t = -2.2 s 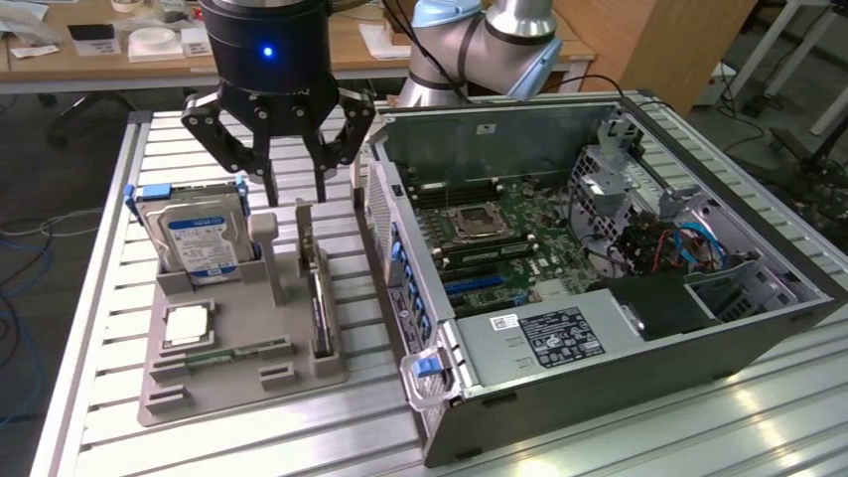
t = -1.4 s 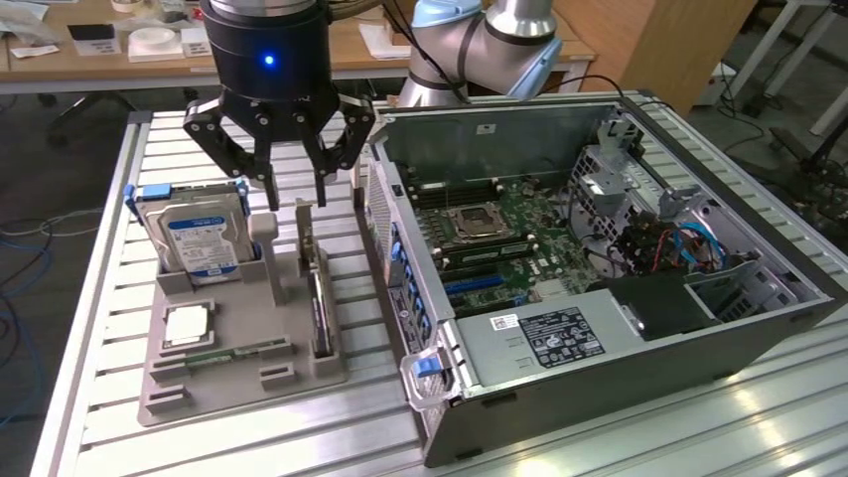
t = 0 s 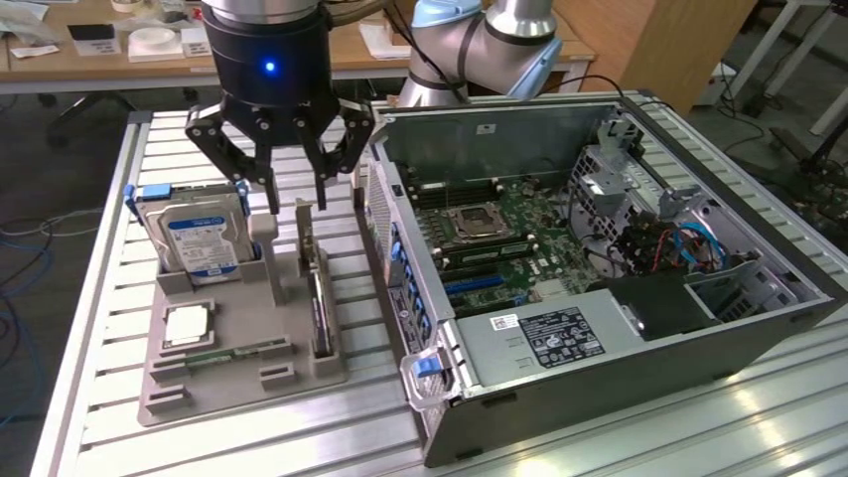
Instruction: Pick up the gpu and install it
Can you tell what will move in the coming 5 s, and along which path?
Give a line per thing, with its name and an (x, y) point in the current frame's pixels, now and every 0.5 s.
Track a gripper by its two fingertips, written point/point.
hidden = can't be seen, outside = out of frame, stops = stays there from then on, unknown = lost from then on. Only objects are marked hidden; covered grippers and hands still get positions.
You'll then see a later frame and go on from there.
gripper: (320, 204)/(278, 208) (321, 210)/(279, 213) (321, 214)/(279, 218) (321, 215)/(280, 218) (321, 218)/(280, 222) (321, 219)/(280, 223) (321, 221)/(281, 224) (322, 222)/(281, 225) (322, 224)/(281, 228) (323, 229)/(282, 232) (323, 232)/(282, 235)

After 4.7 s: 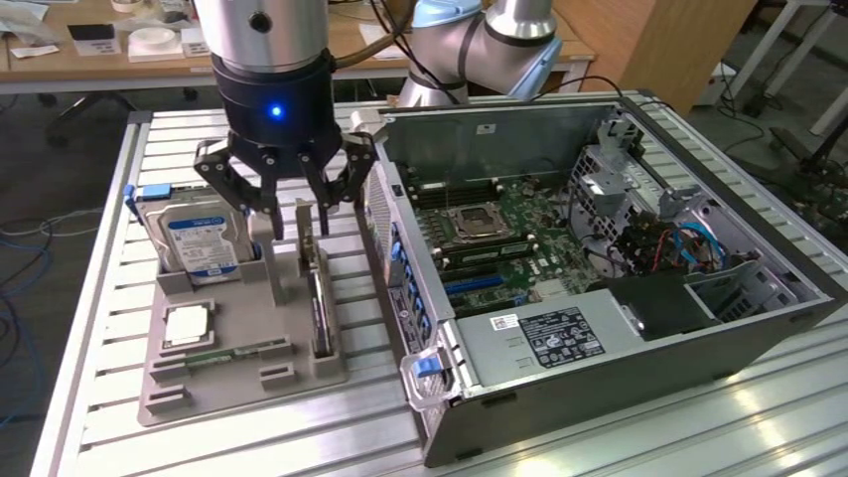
gripper: (323, 230)/(282, 233) (323, 234)/(283, 238) (324, 240)/(284, 244) (324, 246)/(285, 250) (325, 251)/(286, 255) (325, 251)/(286, 255) (326, 252)/(287, 256) (327, 258)/(288, 262) (327, 263)/(289, 267) (327, 268)/(290, 273) (328, 271)/(291, 276)

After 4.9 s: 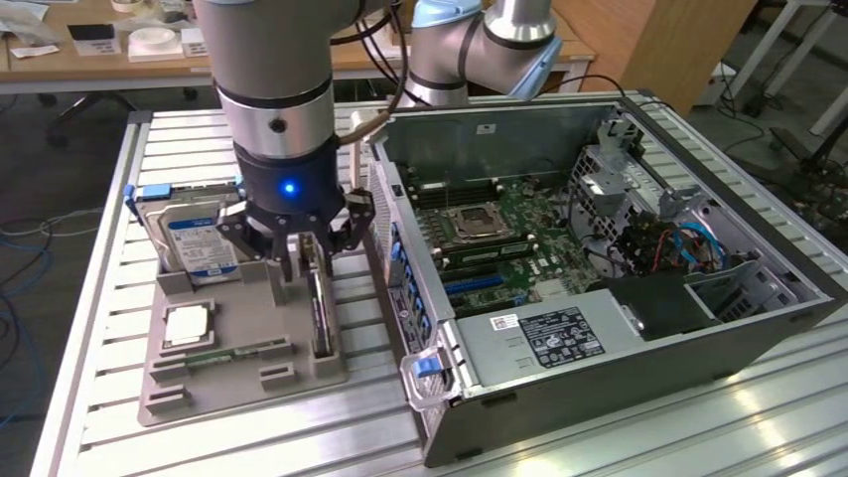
gripper: (328, 271)/(291, 275) (330, 273)/(293, 277) (331, 278)/(295, 282) (332, 281)/(296, 285) (332, 284)/(297, 288) (332, 286)/(297, 291) (332, 287)/(297, 291) (333, 291)/(298, 295) (333, 294)/(299, 298) stops

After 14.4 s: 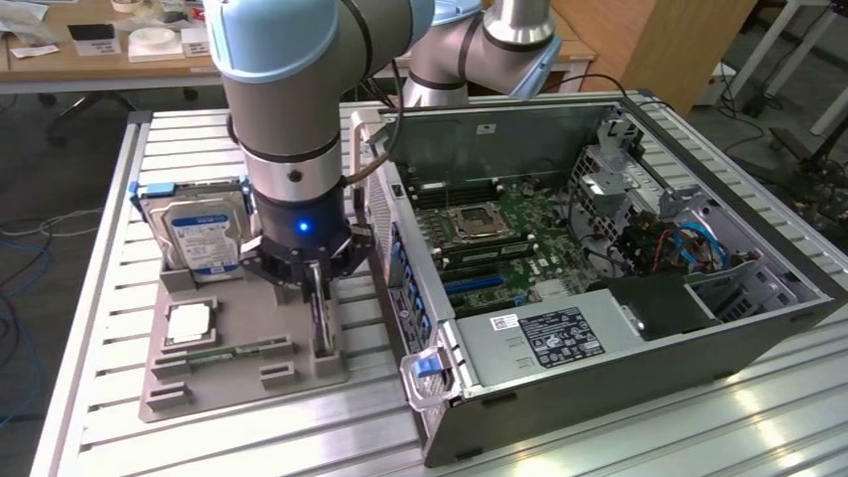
graphics card: (317, 285) (316, 280) (316, 275) (315, 268) (314, 260) (312, 251) (311, 239) (309, 228) (308, 217) (307, 207) (306, 199)
gripper: (325, 294)/(309, 296) (324, 288)/(308, 291) (323, 281)/(307, 283) (322, 272)/(306, 275) (321, 262)/(305, 265) (320, 250)/(303, 253) (319, 238)/(301, 240) (318, 225)/(299, 227) (317, 211)/(297, 214) (315, 200)/(296, 202) (315, 193)/(295, 195)

